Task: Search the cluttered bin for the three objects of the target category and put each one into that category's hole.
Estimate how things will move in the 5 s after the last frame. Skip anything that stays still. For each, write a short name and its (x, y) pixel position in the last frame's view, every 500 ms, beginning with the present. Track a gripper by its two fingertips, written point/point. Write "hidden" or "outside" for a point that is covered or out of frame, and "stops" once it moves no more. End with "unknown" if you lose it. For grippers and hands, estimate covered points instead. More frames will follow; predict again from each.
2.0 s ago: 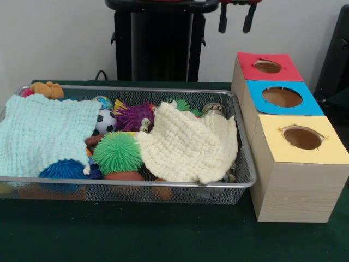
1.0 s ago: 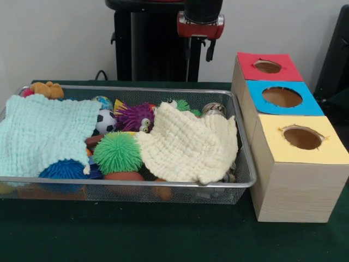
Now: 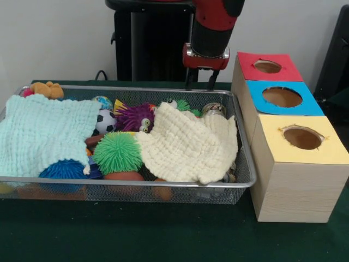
gripper: (205, 87)/(189, 87) (198, 96)/(183, 95) (195, 99)/(180, 98) (202, 90)/(186, 90) (206, 84)/(190, 84) (209, 82)/(191, 81) (210, 101)/(192, 100) (214, 124)/(194, 124) (223, 146)/(201, 146) (225, 132)/(204, 132) (219, 122)/(199, 120)

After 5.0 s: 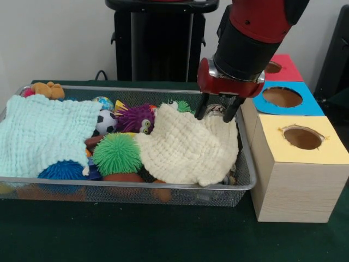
cream cloth: (188, 146) (188, 146) (188, 146) (187, 146) (186, 146) (185, 147) (185, 147) (185, 146) (186, 136) (187, 111) (160, 112)
gripper: (220, 121)/(200, 119) (210, 145)/(190, 143) (191, 163)/(172, 161) (177, 159)/(159, 157) (175, 171)/(157, 170) (174, 172)/(156, 171) (167, 173)/(167, 173) (168, 172)/(168, 172) (175, 137)/(175, 137) (183, 87)/(183, 87) (156, 79)/(156, 79)

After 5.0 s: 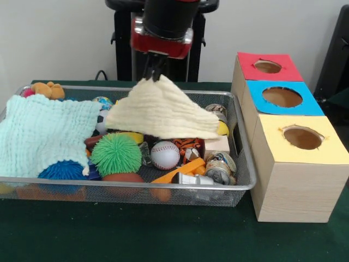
cream cloth: (160, 112) (116, 106) (78, 97) (74, 99) (79, 112) (76, 116) stops
gripper: (151, 80)/(151, 80) (94, 75)/(94, 75) (55, 57)/(55, 57) (55, 59)/(55, 59) (62, 92)/(62, 92) (67, 112)/(67, 112) (82, 118)/(62, 115) (86, 116)/(66, 113) (120, 99)/(99, 97) (152, 95)/(133, 94) (169, 103)/(151, 103)

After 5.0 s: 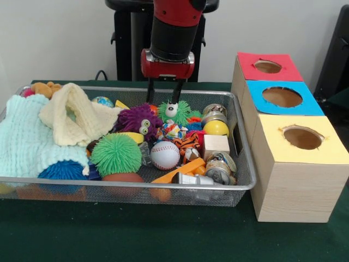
gripper: (169, 103)/(151, 103) (174, 78)/(158, 78) (192, 77)/(176, 78) (193, 93)/(179, 94) (194, 92)/(180, 93) (202, 80)/(188, 80) (205, 70)/(191, 70) (209, 58)/(194, 58) (213, 64)/(198, 64) (214, 77)/(198, 76) (215, 90)/(199, 90)

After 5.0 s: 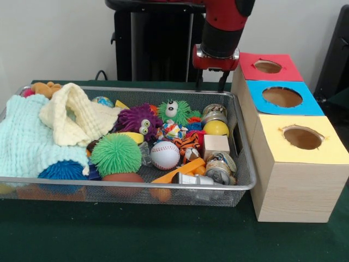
yellow ball: (216, 132) (216, 132) (216, 132) (216, 132) (216, 132) (216, 132) (216, 132) (215, 132) (213, 134) (212, 139) (216, 140)
wooden cube: (216, 148) (216, 148) (216, 148) (216, 148) (216, 148) (216, 148) (216, 148) (216, 148) (215, 150) (215, 155) (214, 158)
orange tiger toy: (188, 148) (188, 148) (188, 148) (188, 148) (188, 148) (188, 148) (188, 148) (188, 148) (189, 148) (188, 151) (189, 156)
gripper: (215, 91)/(199, 90) (216, 93)/(200, 93) (216, 88)/(200, 87) (218, 74)/(202, 73) (221, 80)/(204, 79) (226, 84)/(208, 83) (226, 94)/(208, 93) (222, 113)/(205, 111) (210, 131)/(193, 129) (206, 143)/(188, 141) (199, 158)/(182, 156)

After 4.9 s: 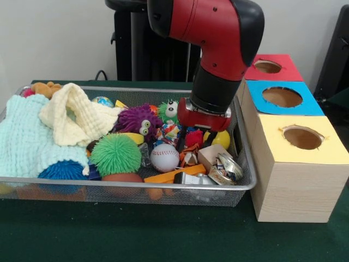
cream cloth: (77, 115) (77, 115) (77, 115) (77, 115) (75, 115) (73, 116) (67, 115) (62, 114) stops
white baseball: (165, 158) (164, 157) (162, 154) (162, 156) (162, 156) (161, 156) (158, 157) stops
crumpled multicoloured wrapper: (168, 134) (168, 133) (168, 132) (167, 132) (154, 135) (152, 136) (148, 137) (145, 139) stops
purple spiky toy with eyes: (139, 122) (139, 122) (139, 122) (138, 122) (132, 120) (128, 120) (121, 121) (114, 123) stops
green spiky ball: (116, 155) (116, 155) (115, 155) (115, 155) (113, 156) (113, 155) (112, 155) (111, 156) (107, 156) stops
mint green cloth: (44, 135) (44, 135) (44, 135) (44, 135) (43, 135) (41, 136) (39, 136) (36, 136) stops
yellow toy banana: (123, 140) (123, 140) (123, 140) (123, 140) (113, 141) (105, 142) (96, 144) (87, 144) (82, 145) stops
pink spiky ball: (194, 139) (194, 140) (194, 138) (184, 135) (173, 137) (176, 138) stops
gripper: (197, 154)/(180, 152) (198, 159)/(181, 156) (192, 154)/(176, 151) (174, 148)/(159, 143) (152, 150)/(136, 144) (142, 148)/(126, 143) (129, 149)/(114, 144) (120, 150)/(104, 145) (114, 154)/(98, 150) (114, 154)/(97, 149) (118, 153)/(101, 147)

